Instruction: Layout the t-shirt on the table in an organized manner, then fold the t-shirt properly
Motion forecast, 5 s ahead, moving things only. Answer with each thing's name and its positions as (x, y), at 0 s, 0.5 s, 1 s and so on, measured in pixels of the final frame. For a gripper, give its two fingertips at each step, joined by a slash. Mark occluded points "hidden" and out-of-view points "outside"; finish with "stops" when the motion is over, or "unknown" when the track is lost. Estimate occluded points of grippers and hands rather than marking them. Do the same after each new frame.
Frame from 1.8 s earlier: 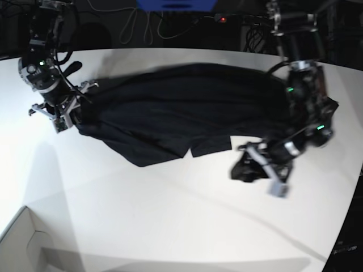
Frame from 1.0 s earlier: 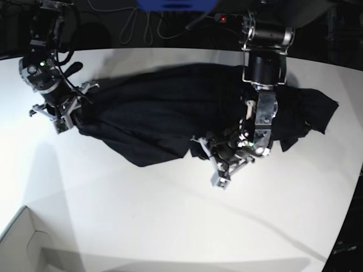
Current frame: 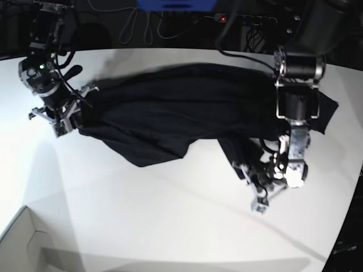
black long-sleeved t-shirt: (200, 112) (201, 118) (202, 118) (203, 118) (205, 118) (196, 124) (179, 134) (174, 142) (170, 146) stops
robot's left gripper: (249, 178)/(249, 178) (296, 212)/(296, 212) (310, 193)/(310, 193) (309, 182)/(309, 182) (307, 182)/(307, 182) (303, 185)/(303, 185) (300, 223)/(300, 223) (287, 248)/(287, 249) (294, 235)/(275, 240) (308, 185)/(284, 191) (276, 140)/(261, 143)
robot's right gripper: (81, 124)/(76, 126) (76, 128)/(71, 130) (77, 128)/(72, 130) (82, 131)/(63, 139) (99, 120)/(83, 131) (92, 150)/(91, 150) (68, 195)/(67, 195) (65, 222)/(64, 222) (73, 219)/(58, 222) (69, 182)/(46, 189) (74, 141)/(52, 146)

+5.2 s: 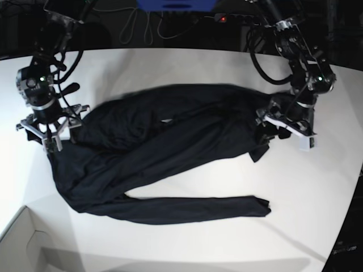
black long-sleeved t-shirt: (170, 146) (170, 146) (170, 146) (173, 149) (183, 163) (181, 161) (178, 159) (176, 158) (176, 158) (178, 157) (187, 152)
robot's left gripper: (277, 137)/(258, 141) (269, 138)/(251, 143) (259, 141)/(251, 143) (270, 177)/(270, 177) (295, 246)/(295, 246) (277, 269)/(277, 269) (288, 241)/(279, 248) (301, 153)/(290, 159) (272, 145)/(260, 150) (276, 143)/(276, 143) (330, 121)/(330, 121)
robot's right gripper: (74, 140)/(52, 145) (75, 135)/(53, 140) (75, 136)/(53, 141) (75, 136)/(53, 141) (75, 133)/(53, 138) (76, 123)/(55, 129) (79, 123)/(58, 128) (114, 110)/(93, 120) (124, 101)/(102, 112) (112, 95)/(91, 105) (113, 97)/(92, 106)

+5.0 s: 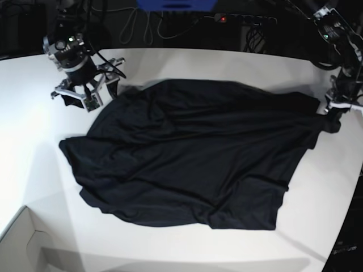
black long-sleeved t-shirt: (187, 152) (189, 148) (189, 148) (186, 146) (183, 145) (180, 144) stops
robot's left gripper: (330, 121)/(330, 121) (328, 105)/(328, 105) (337, 113)/(331, 120) (337, 110)/(331, 117) (336, 116)/(330, 123) (301, 136)/(294, 142) (279, 153)/(271, 158) (285, 200)/(277, 205) (292, 184)/(283, 189) (311, 104)/(301, 108) (299, 96)/(291, 101)
robot's right gripper: (113, 97)/(92, 106) (122, 94)/(101, 104) (148, 87)/(127, 99) (131, 89)/(130, 90) (96, 87)/(95, 88) (71, 87)/(70, 87) (72, 82)/(70, 83) (73, 69)/(72, 70) (77, 68)/(70, 70) (75, 77)/(64, 80) (75, 79)/(65, 82)

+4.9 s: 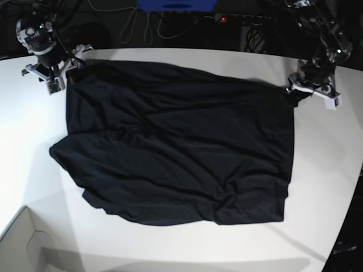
robot's left gripper: (301, 95)/(292, 100) (301, 110)/(300, 110) (294, 175)/(293, 175) (288, 148)/(277, 152) (275, 104)/(266, 108) (258, 106)/(249, 107) (285, 90)/(284, 90) (303, 82)/(303, 82) (309, 76)/(301, 78) (327, 135)/(317, 139) (297, 153)/(289, 158)
robot's right gripper: (75, 79)/(65, 83) (76, 78)/(65, 82) (75, 79)/(65, 82) (75, 79)/(65, 82) (81, 81)/(62, 87) (81, 81)/(62, 87) (81, 82)/(61, 88) (81, 84)/(62, 89) (81, 84)/(62, 89) (89, 86)/(69, 92) (85, 88)/(66, 95)

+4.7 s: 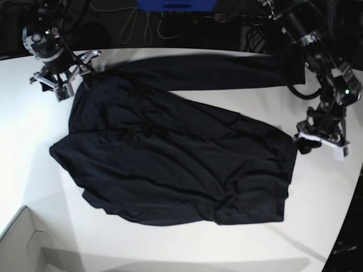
black long-sleeved t-shirt: (176, 141) (176, 141) (176, 141) (179, 138) (182, 136) (183, 136) (183, 135) (183, 134) (180, 132) stops
robot's left gripper: (311, 147)/(301, 151) (292, 157)/(283, 162) (278, 158)/(269, 162) (279, 148)/(279, 148) (304, 121)/(303, 121) (304, 97)/(304, 97) (319, 92)/(318, 92) (321, 103)/(320, 103) (320, 107)/(320, 107) (319, 106)/(319, 106) (328, 99)/(315, 104)
robot's right gripper: (89, 86)/(70, 92) (85, 90)/(66, 97) (84, 90)/(65, 97) (83, 93)/(64, 100) (83, 93)/(63, 100) (83, 93)/(64, 100) (81, 109)/(61, 116) (85, 118)/(76, 120) (57, 95)/(56, 95) (58, 86)/(57, 86) (59, 90)/(47, 93)

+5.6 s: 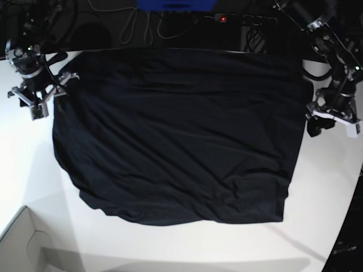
robot's left gripper: (325, 129)/(312, 134) (329, 109)/(314, 114) (317, 72)/(303, 76) (306, 71)/(292, 75) (299, 73)/(291, 75) (293, 72)/(292, 72) (297, 80)/(296, 80) (297, 80)/(296, 80) (300, 81)/(299, 81) (300, 81)/(299, 81) (304, 90)/(303, 90)
robot's right gripper: (62, 107)/(45, 111) (65, 99)/(47, 103) (69, 87)/(52, 91) (71, 77)/(54, 81) (72, 73)/(55, 77) (75, 66)/(58, 70) (88, 58)/(71, 63) (113, 54)/(96, 61) (118, 53)/(101, 60) (120, 51)/(105, 58) (108, 61)/(107, 62)

